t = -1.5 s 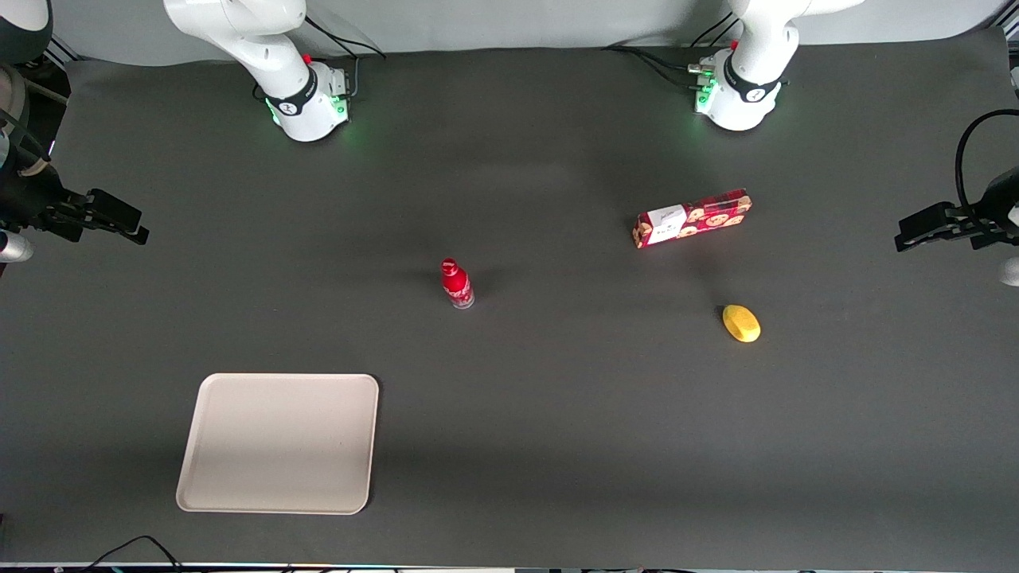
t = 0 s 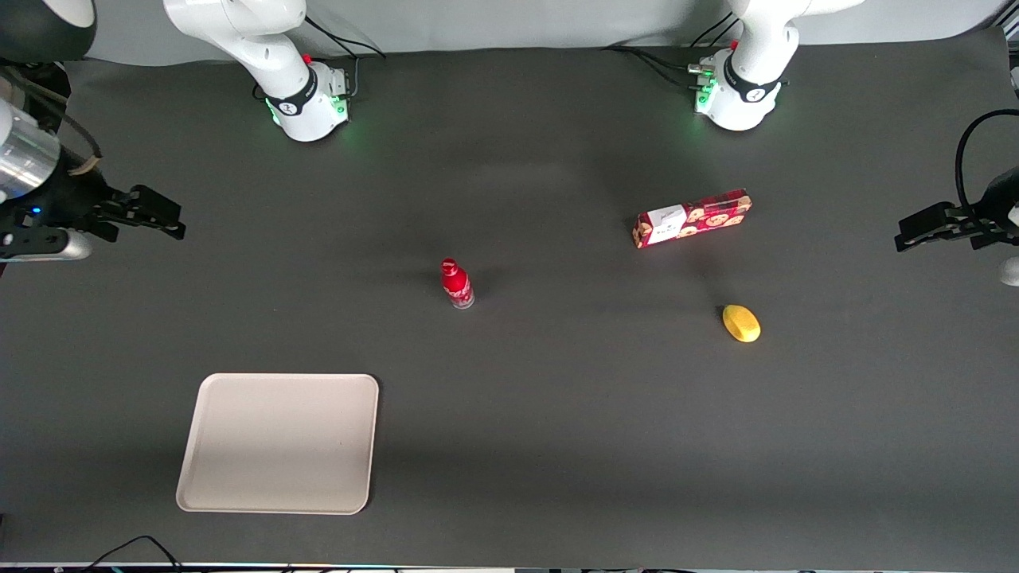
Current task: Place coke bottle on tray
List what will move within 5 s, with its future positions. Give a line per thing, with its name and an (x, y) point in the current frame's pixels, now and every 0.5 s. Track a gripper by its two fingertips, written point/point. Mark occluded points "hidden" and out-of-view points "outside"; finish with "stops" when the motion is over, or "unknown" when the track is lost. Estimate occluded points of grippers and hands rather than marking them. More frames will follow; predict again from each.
red coke bottle: (457, 283) (457, 283) (457, 283) (457, 283) (457, 283) (457, 283) (457, 283) (459, 284) (453, 287) (423, 263) (367, 245)
gripper: (122, 237)/(183, 234) (235, 208)/(295, 201) (360, 182)/(419, 172) (410, 234)/(460, 224) (415, 253)/(462, 246) (420, 261)/(465, 256) (426, 267)/(469, 262) (445, 269)/(460, 267) (448, 270)/(463, 268) (404, 250)/(423, 247) (353, 183)/(375, 178)

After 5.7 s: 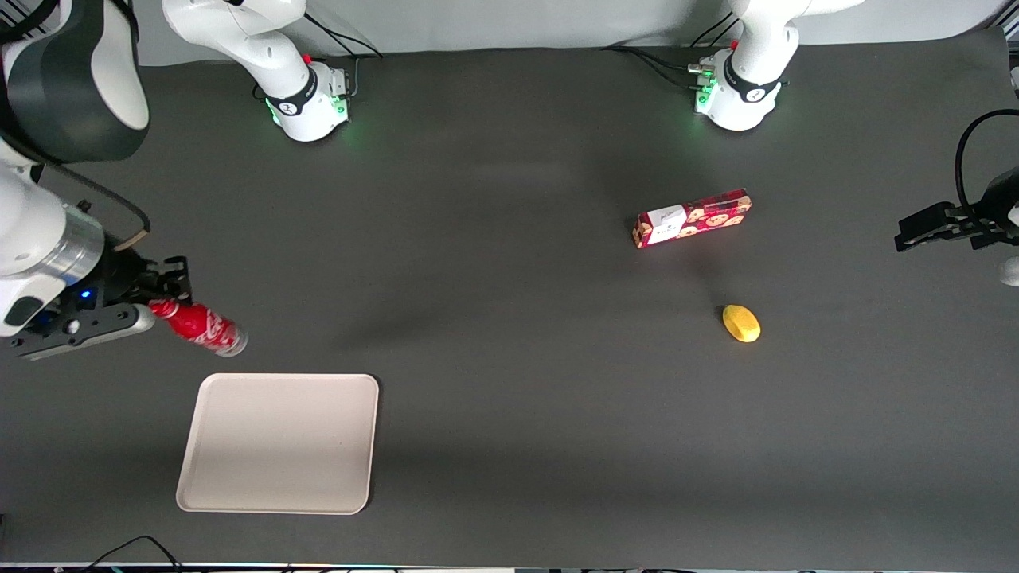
red coke bottle: (202, 326) (182, 389) (189, 408) stops
gripper: (169, 306)/(191, 300) (149, 378)/(169, 371) (153, 398)/(170, 389) (169, 397)/(184, 388) (162, 397)/(177, 388) (159, 397)/(176, 388) (144, 406)/(188, 382) (139, 396)/(185, 378) (142, 334)/(194, 326) (126, 252)/(179, 246) (110, 237)/(163, 237)

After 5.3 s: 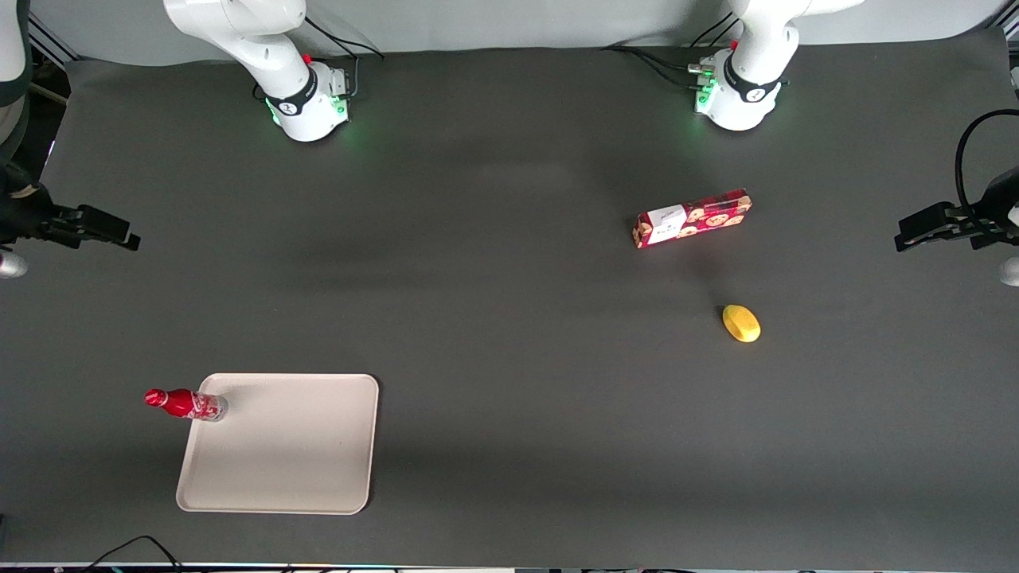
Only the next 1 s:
gripper: (83, 245)/(136, 247) (41, 256)/(100, 260) (25, 265)/(87, 270)

